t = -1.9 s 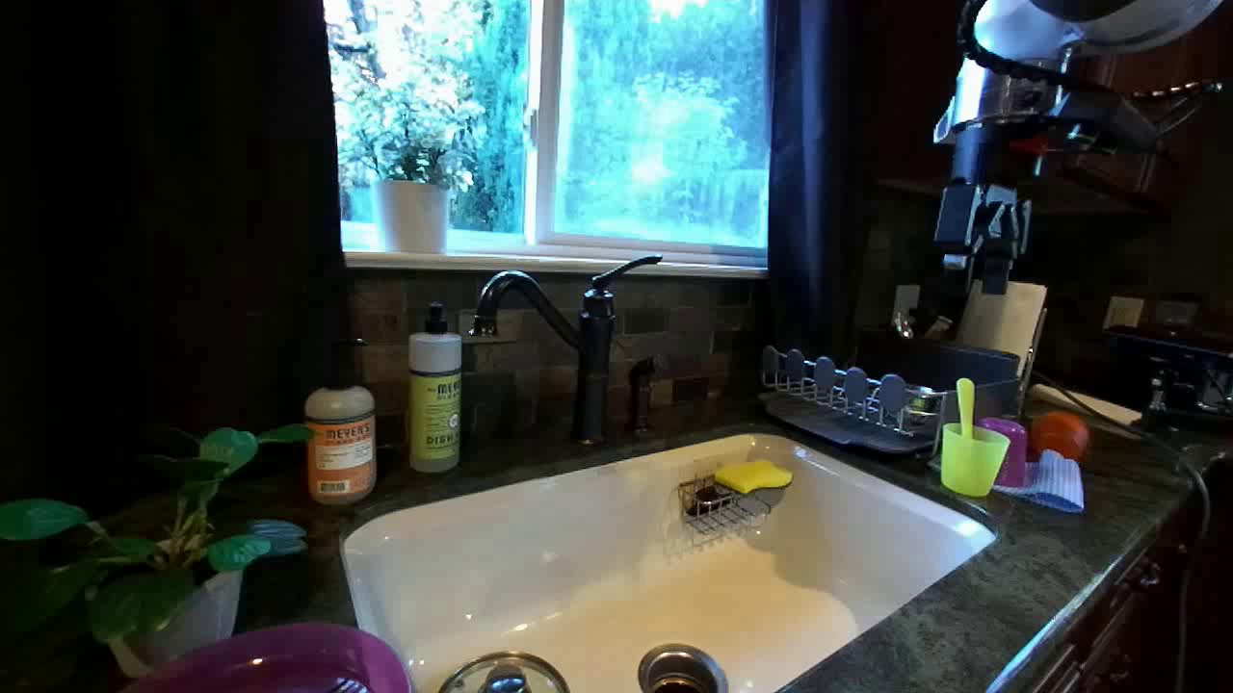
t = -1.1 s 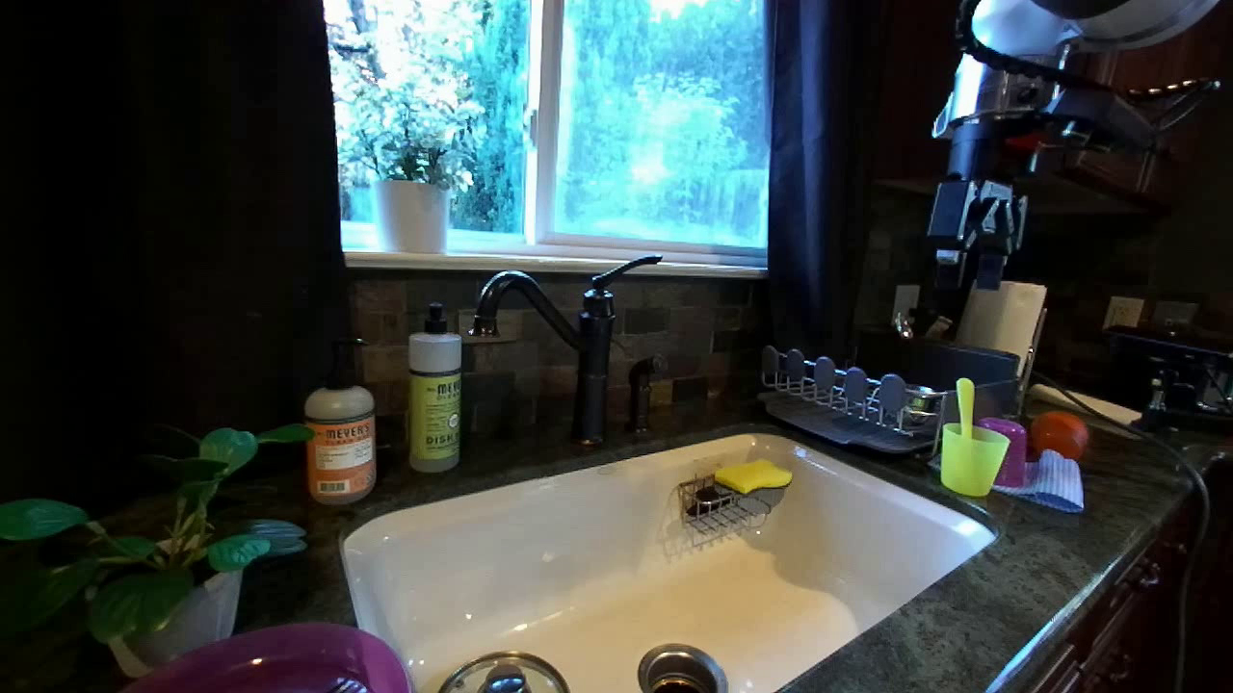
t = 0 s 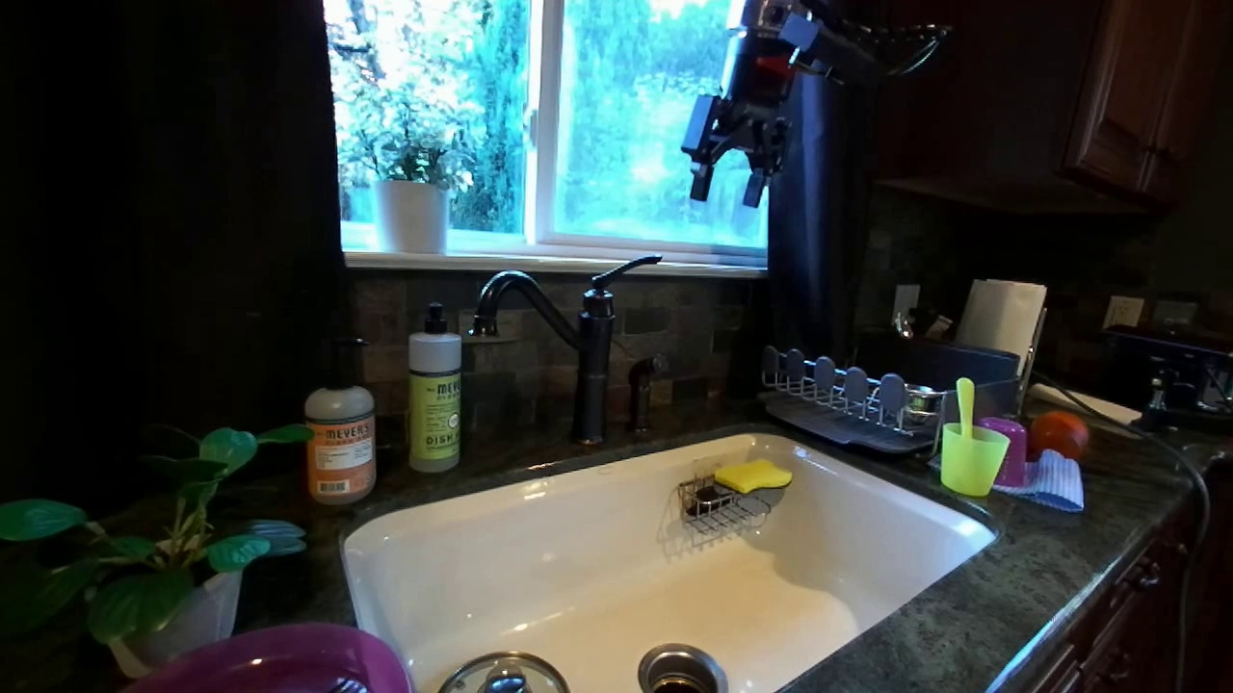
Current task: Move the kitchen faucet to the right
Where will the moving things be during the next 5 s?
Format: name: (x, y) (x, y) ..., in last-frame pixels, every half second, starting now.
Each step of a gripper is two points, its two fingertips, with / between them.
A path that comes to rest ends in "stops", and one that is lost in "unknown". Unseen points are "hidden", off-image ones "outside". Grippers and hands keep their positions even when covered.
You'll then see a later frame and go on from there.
gripper: (749, 208)/(701, 204) (719, 216)/(653, 207) (620, 238)/(545, 228) (594, 269)/(518, 264) (572, 270)/(497, 257) (569, 289)/(494, 277) (578, 290)/(503, 279) (628, 300)/(548, 304) (621, 258)/(540, 258) (601, 277)/(529, 274) (573, 260)/(500, 248)

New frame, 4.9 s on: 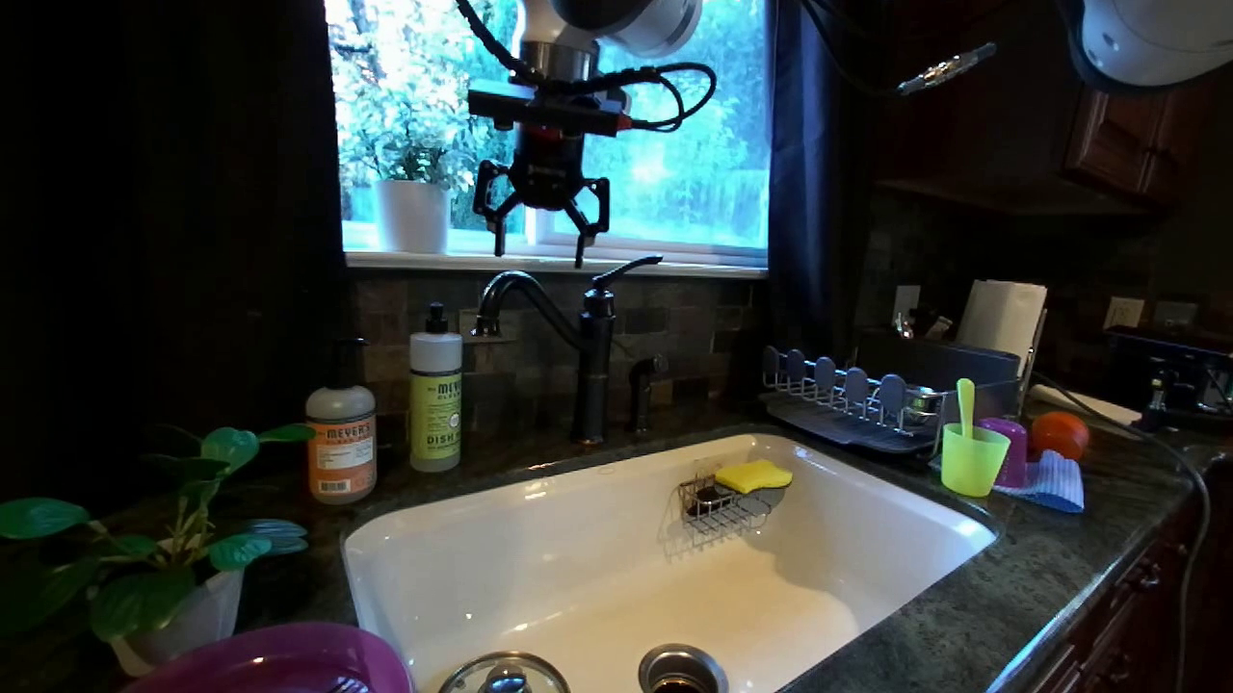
black faucet spout: (528, 308) (528, 308) (528, 308) (533, 309) (539, 310) (574, 312) (629, 317) (644, 318) stops
gripper: (578, 267)/(506, 257) (566, 266)/(494, 253) (561, 294)/(491, 282) (556, 303)/(481, 290) (570, 310)/(497, 298) (636, 305)/(559, 306) (735, 303)/(658, 317) (846, 313)/(770, 336) (849, 246)/(758, 265) (773, 255)/(690, 256) (748, 277)/(669, 275)

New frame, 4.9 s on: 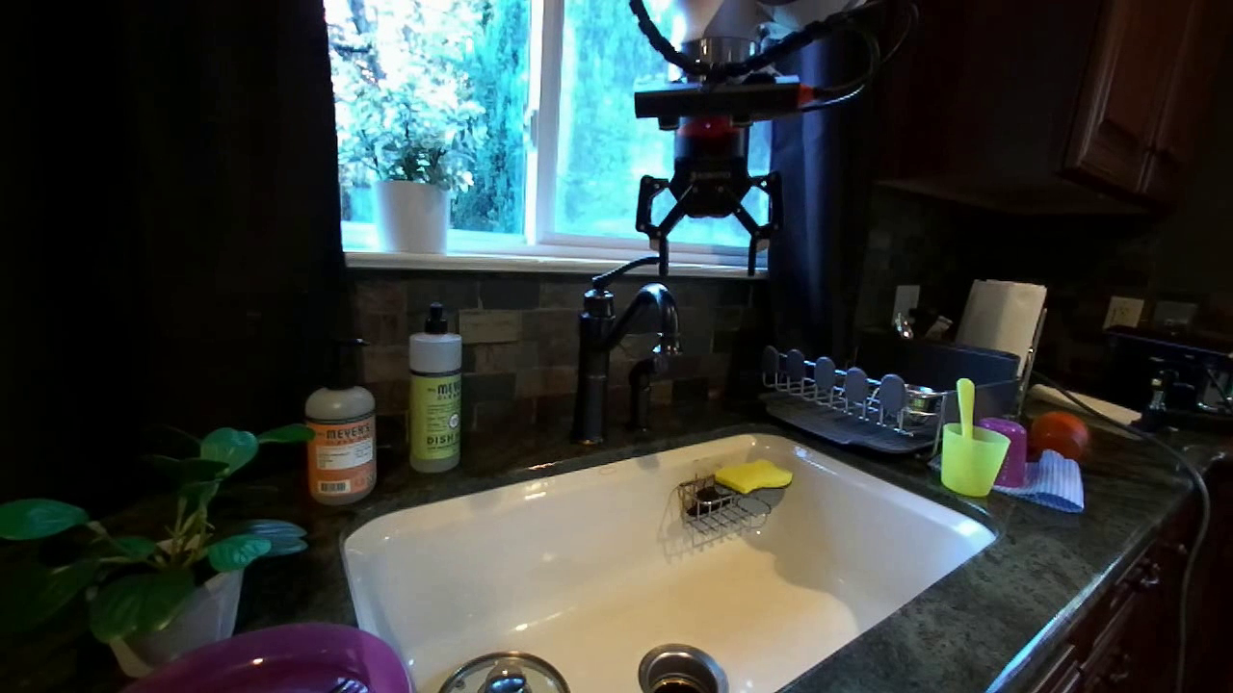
black faucet spout: (644, 318) (644, 318) (644, 318) (644, 318) (644, 318) (652, 317) (681, 315) stops
gripper: (749, 277)/(670, 276) (740, 283)/(661, 280) (735, 297)/(657, 293) (735, 297)/(657, 294) (735, 298)/(656, 294) (741, 300)/(663, 296) (804, 328)/(729, 335) (879, 319)/(811, 333) (852, 275)/(773, 294) (786, 241)/(699, 255) (770, 256)/(687, 267)

